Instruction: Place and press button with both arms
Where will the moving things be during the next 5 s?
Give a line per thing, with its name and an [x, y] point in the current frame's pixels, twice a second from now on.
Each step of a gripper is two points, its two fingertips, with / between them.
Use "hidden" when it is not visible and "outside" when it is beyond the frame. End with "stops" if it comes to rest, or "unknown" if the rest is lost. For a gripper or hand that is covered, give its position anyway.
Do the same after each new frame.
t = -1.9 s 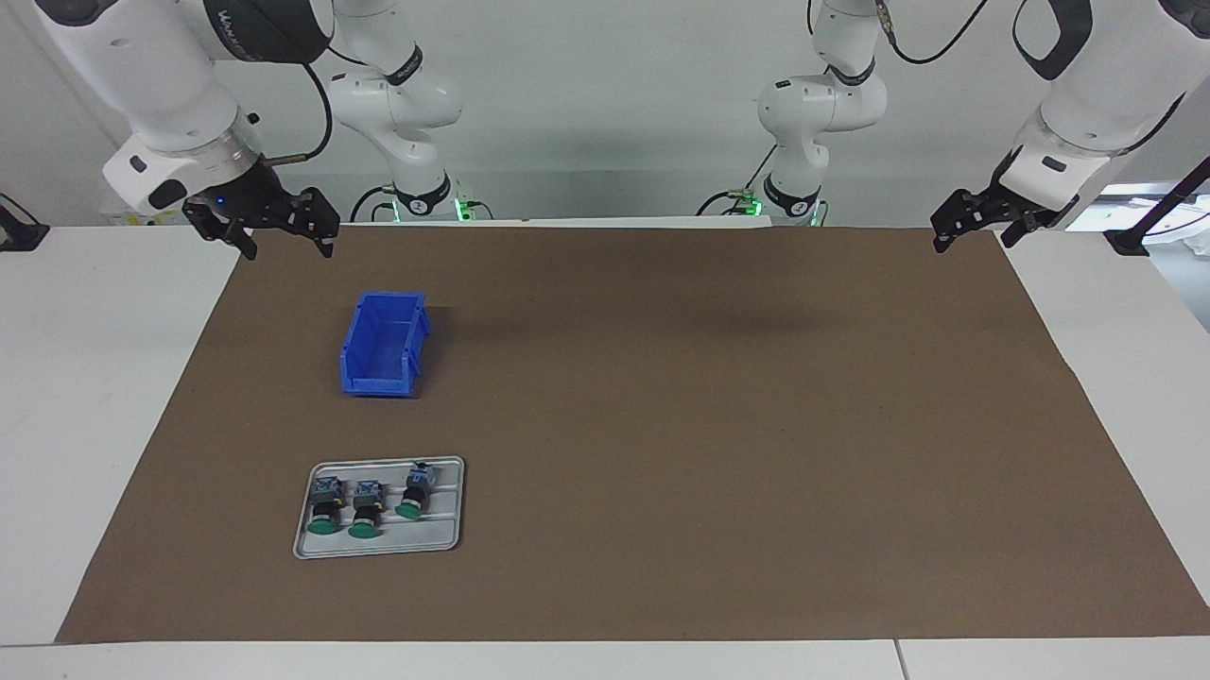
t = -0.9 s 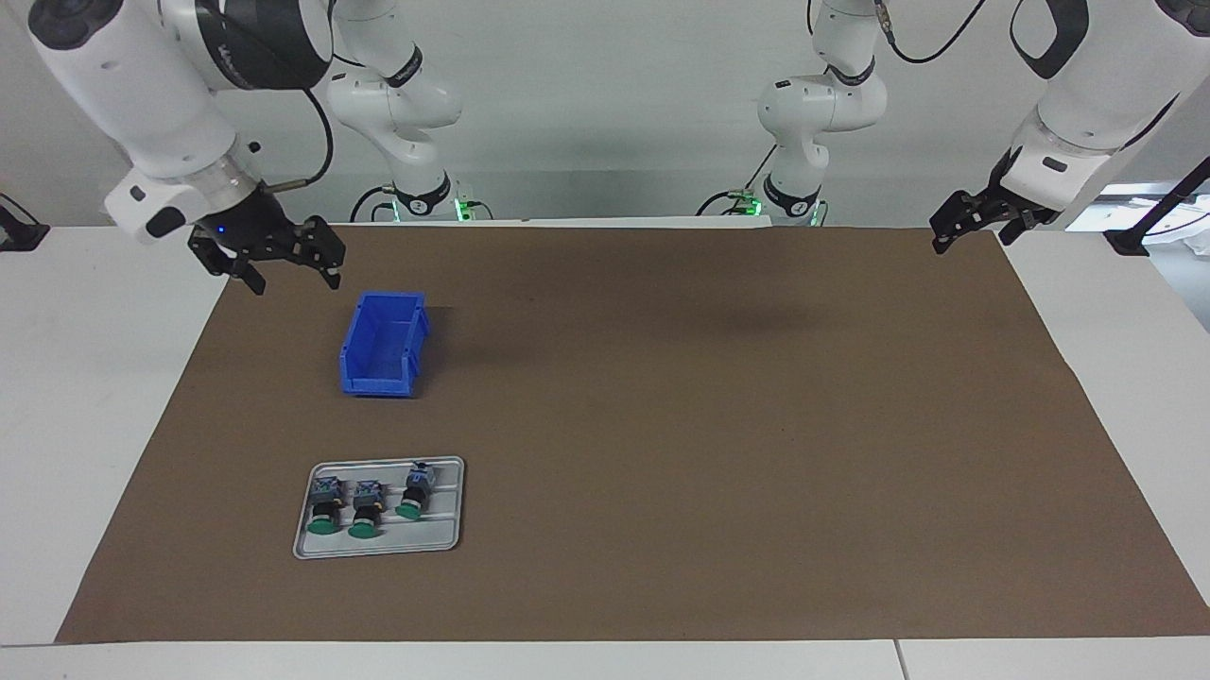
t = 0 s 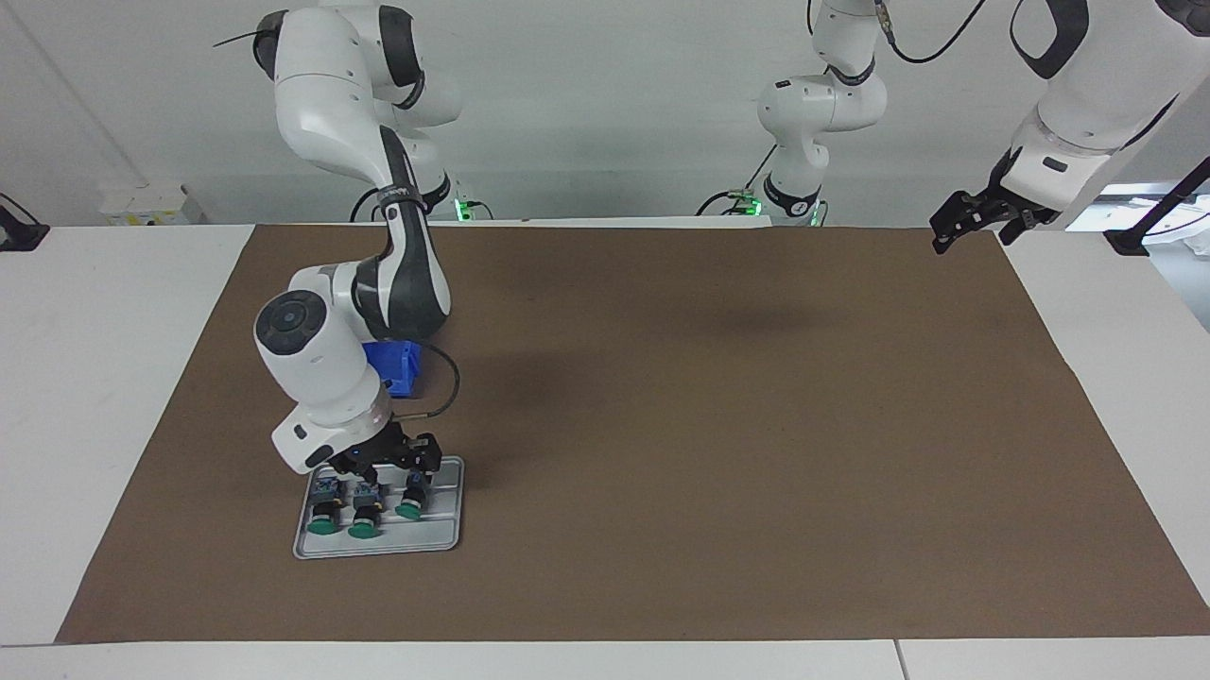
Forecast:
green push button: [416, 491] [416, 491] [416, 491] [421, 481] [503, 402] [581, 332] [620, 348] [651, 364] stops
robot's right gripper: [374, 479]/[425, 478] [391, 493]/[438, 492] [396, 488]/[440, 488] [409, 482]/[429, 482] [435, 383]/[457, 384] [582, 322]/[599, 332] [644, 350]/[651, 365] [656, 360]/[660, 375] [647, 368]/[651, 384] [650, 345]/[665, 385] [535, 320]/[574, 353]

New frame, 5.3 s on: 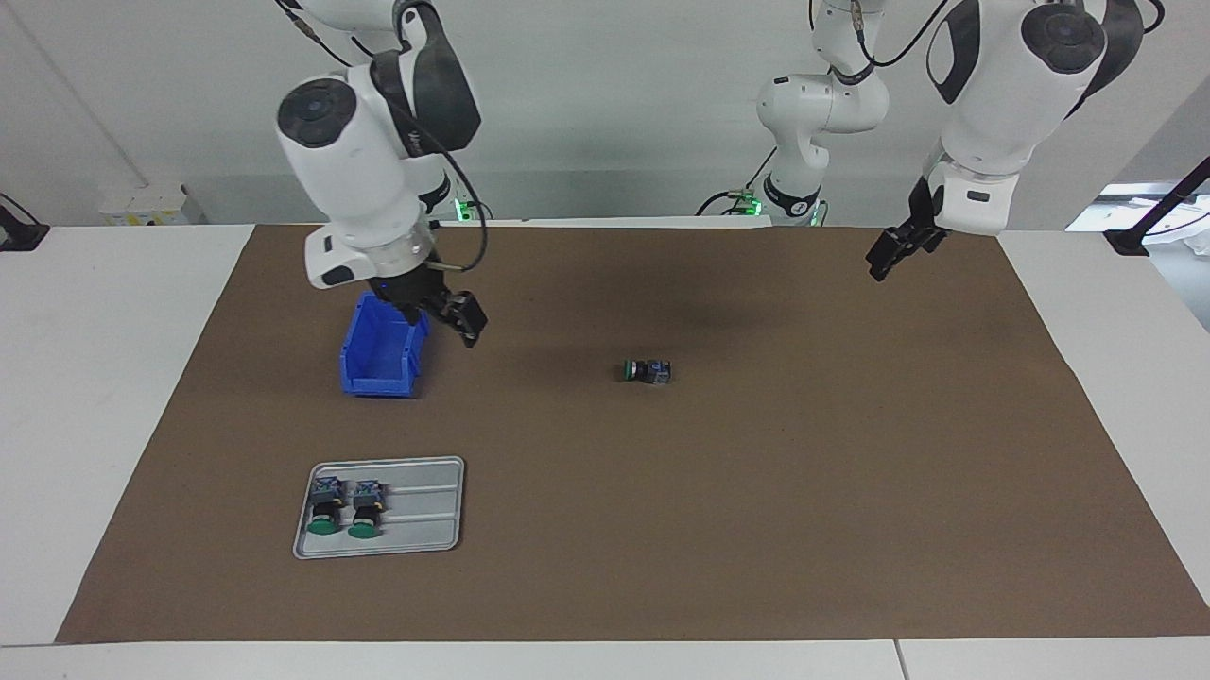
green push button: [648, 372] [648, 372] [648, 372] [648, 372] [648, 372] [648, 372] [648, 372] [648, 372] [658, 367] [676, 359] [696, 360]
robot's left gripper: [884, 274]/[931, 247] [807, 306]/[831, 264] [730, 349]/[738, 303] [670, 372]/[673, 327] [646, 385]/[647, 340] [641, 394]/[641, 351] [638, 389]/[638, 354] [637, 381]/[637, 365] [637, 381]/[637, 365] [671, 368]/[669, 352] [687, 369]/[686, 352]
robot's right gripper: [425, 322]/[477, 343] [272, 268]/[338, 270] [252, 265]/[322, 262] [228, 265]/[296, 265] stops

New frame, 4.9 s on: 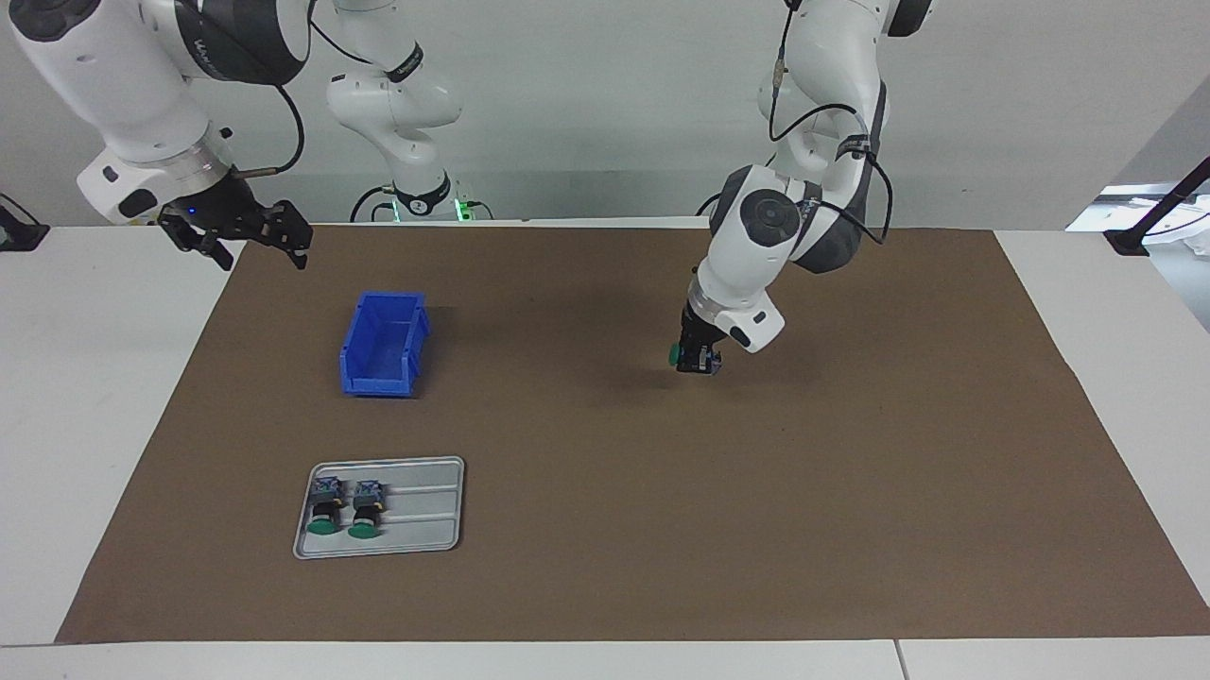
green push button: [696, 359] [697, 366] [688, 366] [673, 365] [674, 368] [669, 373] [658, 378] [650, 378] stops
robot's left gripper: [684, 369]/[684, 352] [684, 375]/[684, 359] [676, 375]/[676, 359] [664, 372]/[663, 357] [667, 377]/[665, 361] [673, 382]/[670, 366] [649, 382]/[646, 367] stops

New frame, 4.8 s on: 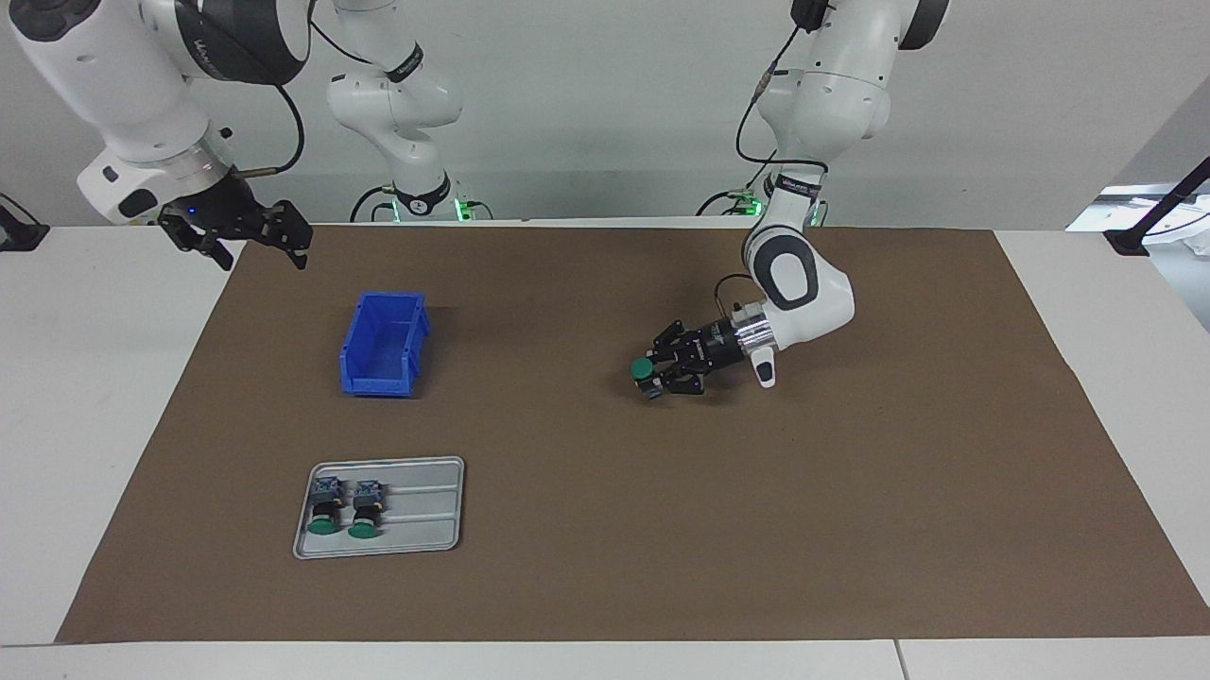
robot's left gripper: [642, 386]/[638, 370] [644, 387]/[639, 371] [655, 398]/[643, 356] [661, 393]/[648, 351] [678, 371]/[668, 332] [701, 361]/[699, 324] [709, 358]/[729, 329] [687, 353]/[720, 328] [659, 369]/[669, 363] [645, 368]/[647, 367] [651, 371]/[653, 370]

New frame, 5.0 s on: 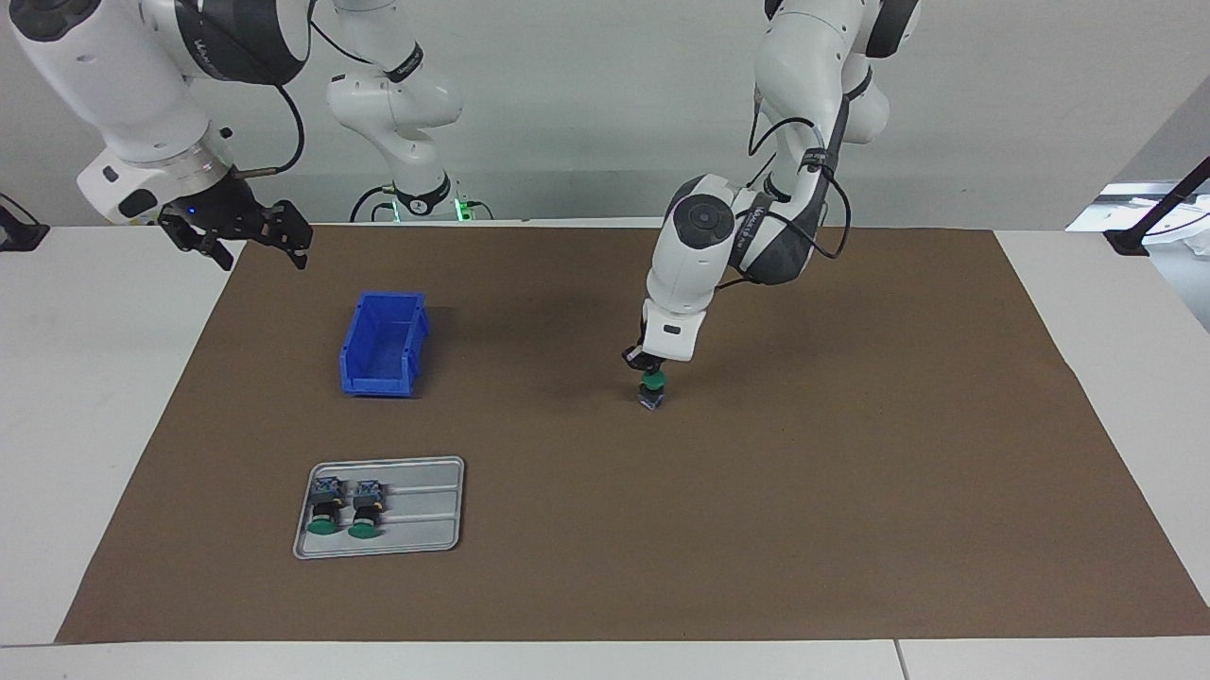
robot's left gripper: [651, 371]/[653, 370] [653, 376]/[655, 375] [653, 375]/[654, 374] [655, 379]/[675, 367] [705, 374]/[744, 349] [805, 360]/[850, 339] [897, 314]/[949, 297] [926, 265]/[982, 251] stops
robot's right gripper: [231, 264]/[299, 263] [231, 264]/[299, 263] [234, 264]/[302, 263] [250, 266]/[319, 261] [281, 266]/[349, 256] [401, 270]/[467, 250] [568, 331]/[625, 310] [652, 370]/[701, 349] [634, 397]/[683, 380] [633, 409]/[677, 387] [635, 407]/[671, 387]

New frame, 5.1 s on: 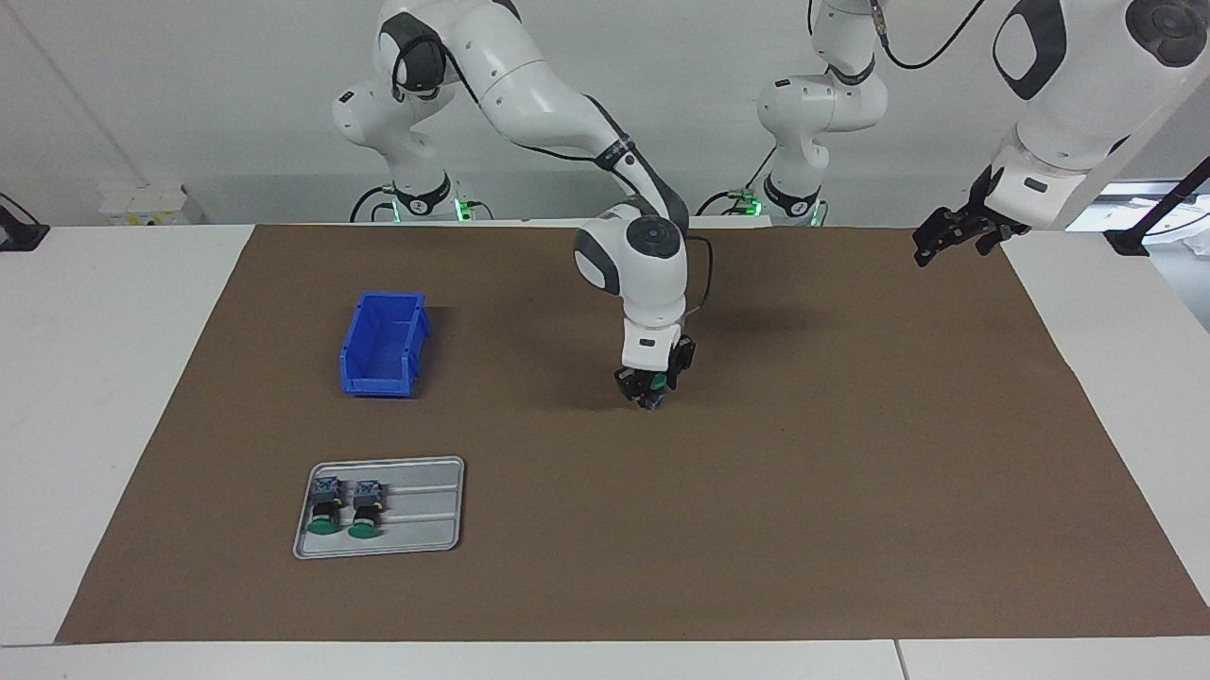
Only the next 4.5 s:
green push button: [654, 389] [649, 380] [483, 393] [418, 345] [374, 340] stops
robot's right gripper: [641, 404]/[669, 388] [637, 395]/[655, 386] [472, 404]/[494, 396] [412, 352]/[434, 345] [373, 348]/[394, 343] [369, 349]/[390, 345] [370, 356]/[390, 352] [358, 357]/[398, 349] [313, 312]/[374, 299] [271, 252]/[341, 242]

